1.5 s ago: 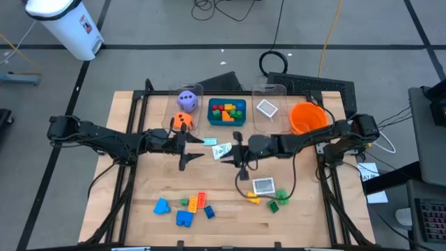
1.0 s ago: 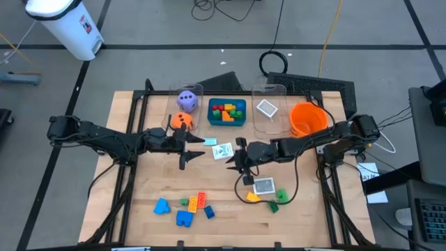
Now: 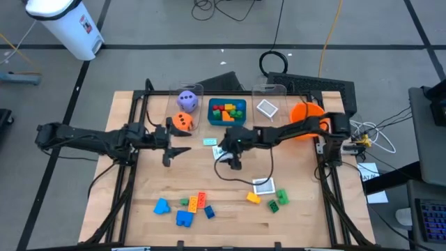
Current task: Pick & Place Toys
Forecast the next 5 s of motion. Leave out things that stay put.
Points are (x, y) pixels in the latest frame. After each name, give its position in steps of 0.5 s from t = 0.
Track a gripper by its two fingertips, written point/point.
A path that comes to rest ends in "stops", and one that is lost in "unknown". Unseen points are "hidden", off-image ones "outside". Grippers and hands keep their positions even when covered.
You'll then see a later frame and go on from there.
robot's right gripper: (219, 160)/(218, 146) (218, 156)/(217, 142) (222, 157)/(221, 143) (225, 160)/(224, 147) (228, 162)/(226, 149) (222, 156)/(220, 144) (224, 158)/(222, 145) stops

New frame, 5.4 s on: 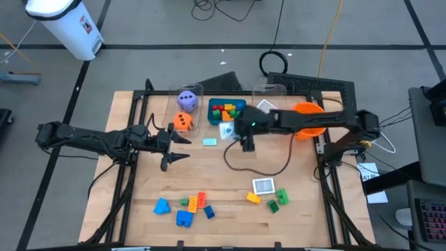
white and blue card box: (229, 130) (251, 106) (264, 98) (266, 105) stops
robot's left gripper: (192, 143)/(190, 155) (192, 143)/(190, 155) (192, 143)/(190, 155) (192, 141)/(191, 153) (192, 140)/(191, 152) (192, 139)/(191, 152) (192, 139)/(191, 152) (192, 140)/(191, 152) (190, 155)/(187, 167) (172, 175)/(173, 182) (163, 188)/(166, 194)
robot's right gripper: (232, 138)/(232, 123) (256, 107)/(261, 94) (264, 104)/(270, 94) (266, 110)/(273, 100) (264, 112)/(270, 104) (264, 111)/(272, 102) (265, 107)/(272, 96) (250, 113)/(255, 99) (233, 163)/(230, 146) (225, 184)/(220, 168) (224, 185)/(220, 169)

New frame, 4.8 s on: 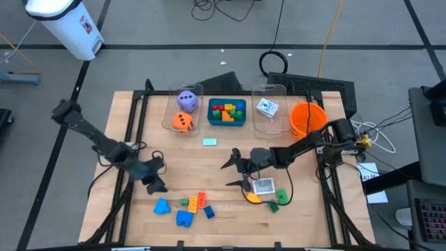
bright blue stepped block: (162, 206) (162, 206) (163, 208) (166, 211) (169, 211) (181, 191) (195, 177) (211, 171) (220, 169) stops
robot's left gripper: (166, 185)/(168, 192) (160, 194)/(164, 200) (162, 209)/(166, 214) (163, 215)/(166, 220) (166, 217)/(166, 217) (175, 207)/(175, 208) (193, 178)/(193, 178) (210, 176)/(210, 177) (219, 176)/(219, 177) (219, 175)/(218, 180) (218, 173)/(215, 185)
robot's right gripper: (225, 185)/(220, 169) (224, 188)/(221, 171) (223, 189)/(219, 172) (223, 188)/(219, 172) (223, 188)/(219, 171) (222, 186)/(218, 169) (219, 176)/(218, 160) (218, 176)/(218, 160) (218, 175)/(218, 159) (218, 170)/(218, 164) (218, 170)/(218, 163)

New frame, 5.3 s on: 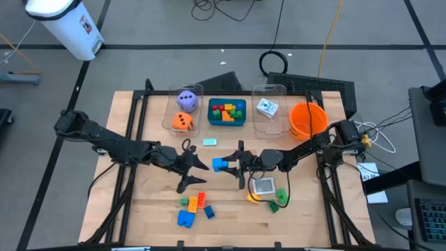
bright blue stepped block: (220, 165) (225, 130) (231, 110) (237, 114) stops
robot's left gripper: (210, 170)/(207, 182) (203, 163)/(200, 176) (205, 164)/(203, 177) (207, 167)/(204, 179) (209, 168)/(206, 180) (206, 166)/(203, 179) (189, 159)/(187, 171) (188, 171)/(186, 183) (189, 188)/(188, 200) (189, 197)/(188, 208) (184, 195)/(185, 206)
robot's right gripper: (218, 167)/(219, 160) (224, 132)/(226, 126) (228, 113)/(231, 108) (237, 116)/(239, 112) (236, 118)/(240, 112) (233, 114)/(237, 106) (212, 137)/(213, 128) (222, 178)/(221, 167) (223, 186)/(223, 175) (222, 184)/(222, 173) (222, 182)/(222, 172)

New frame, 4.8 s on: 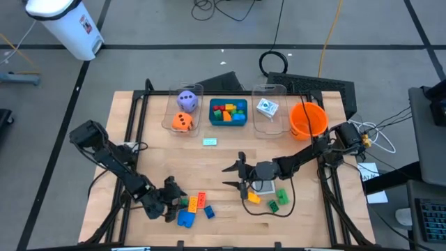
small green block: (184, 202) (184, 199) (185, 196) (186, 188) (189, 174) (200, 149) (207, 117) hidden hidden hidden (217, 105)
robot's left gripper: (187, 196)/(188, 207) (185, 194)/(186, 205) (187, 194)/(188, 198) (185, 189)/(186, 193) (192, 174)/(193, 179) (204, 148)/(205, 153) (212, 112)/(214, 116) (221, 102)/(223, 106) (218, 102)/(220, 106) (217, 102)/(219, 106) (218, 98)/(221, 103)

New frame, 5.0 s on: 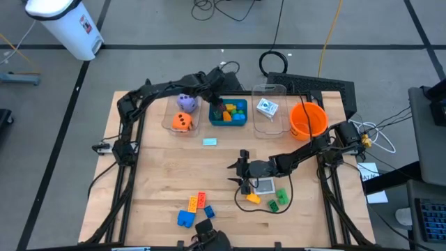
robot's left gripper: (218, 98)/(221, 103) (217, 77)/(220, 84) (201, 88)/(202, 94) (198, 140)/(197, 144) (193, 148)/(192, 153) (193, 145)/(193, 151) (193, 156)/(189, 168) stops
robot's right gripper: (227, 178)/(227, 169) (227, 179)/(227, 169) (227, 179)/(227, 170) (230, 179)/(230, 169) (227, 159)/(229, 150) (225, 161)/(225, 152) (218, 172)/(218, 162) (214, 146)/(214, 136) (205, 149)/(205, 137) (209, 147)/(210, 136) (211, 146)/(213, 136)

